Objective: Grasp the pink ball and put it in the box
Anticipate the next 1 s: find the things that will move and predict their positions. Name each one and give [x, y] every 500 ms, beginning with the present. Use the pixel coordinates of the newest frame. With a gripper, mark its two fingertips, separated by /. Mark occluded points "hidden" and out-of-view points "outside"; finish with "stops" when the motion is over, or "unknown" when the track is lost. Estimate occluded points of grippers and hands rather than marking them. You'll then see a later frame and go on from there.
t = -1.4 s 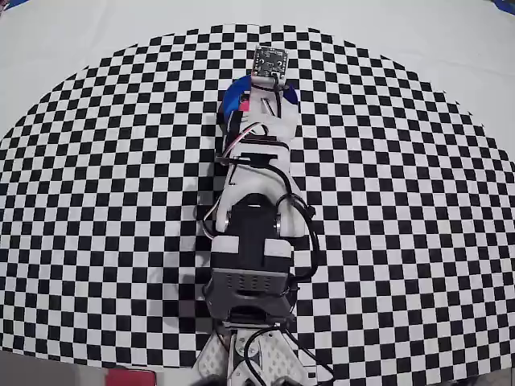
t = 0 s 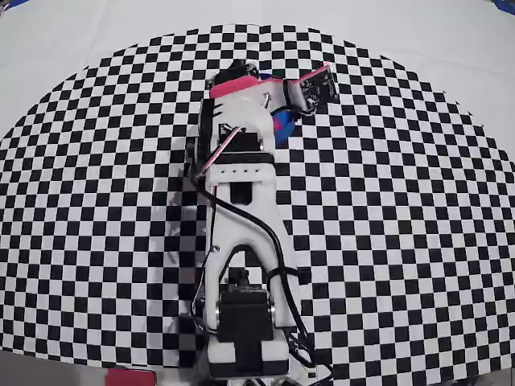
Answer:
gripper: [247, 37]/[246, 36] [236, 115]/[236, 114] [247, 170]/[247, 170]

